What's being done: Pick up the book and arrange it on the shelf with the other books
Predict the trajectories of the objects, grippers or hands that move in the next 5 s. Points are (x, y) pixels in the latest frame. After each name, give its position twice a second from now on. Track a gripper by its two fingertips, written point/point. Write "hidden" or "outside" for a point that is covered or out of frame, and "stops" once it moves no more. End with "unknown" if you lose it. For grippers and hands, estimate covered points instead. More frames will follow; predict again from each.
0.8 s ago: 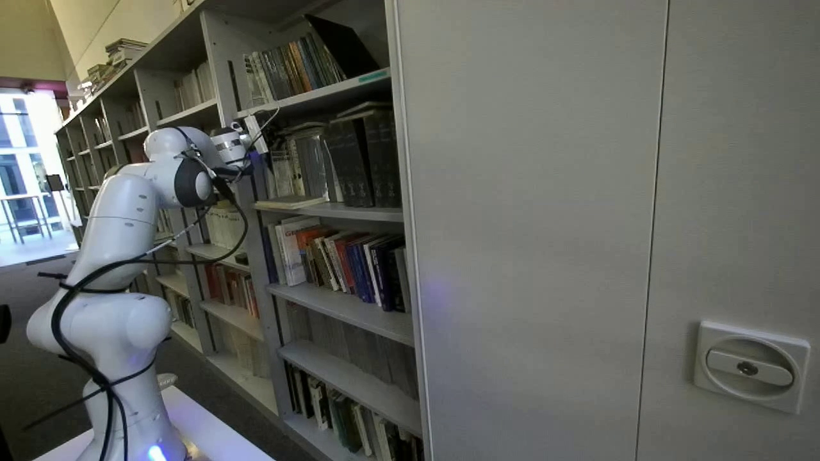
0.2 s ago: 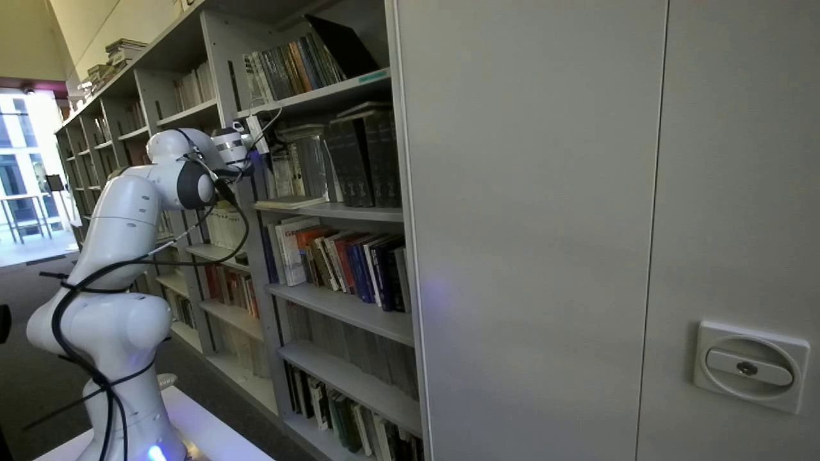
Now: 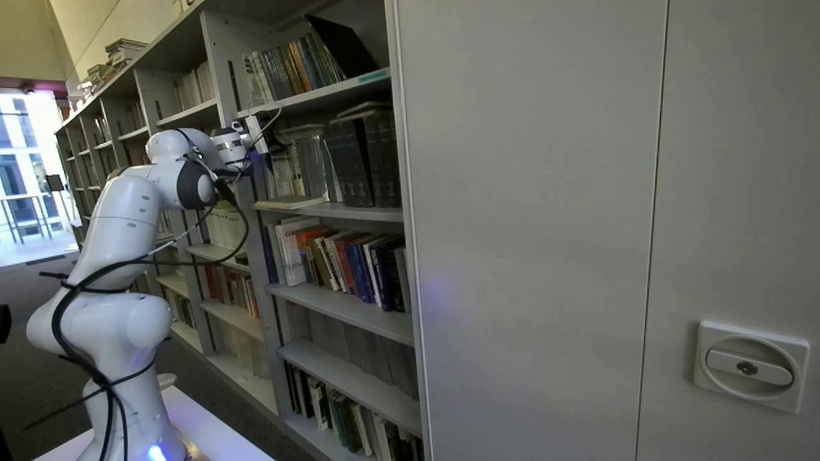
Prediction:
gripper: (284, 120)/(292, 140) (277, 119)/(284, 140) (276, 123)/(281, 136) (281, 127)/(282, 128) (287, 128)/(287, 128) (290, 128)/(290, 128) (292, 128)/(292, 128) (298, 127)/(298, 127) (300, 126)/(300, 126) (291, 135)/(291, 135) (270, 160)/(270, 160)

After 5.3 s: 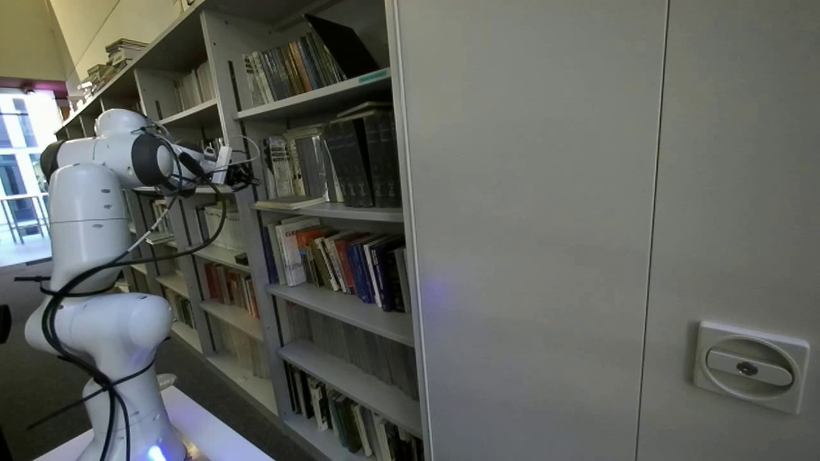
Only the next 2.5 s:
gripper: (261, 183)/(261, 183) (228, 224)/(227, 224) (178, 226)/(178, 226) (177, 221)/(170, 223) (177, 221)/(168, 224) (183, 221)/(160, 229)

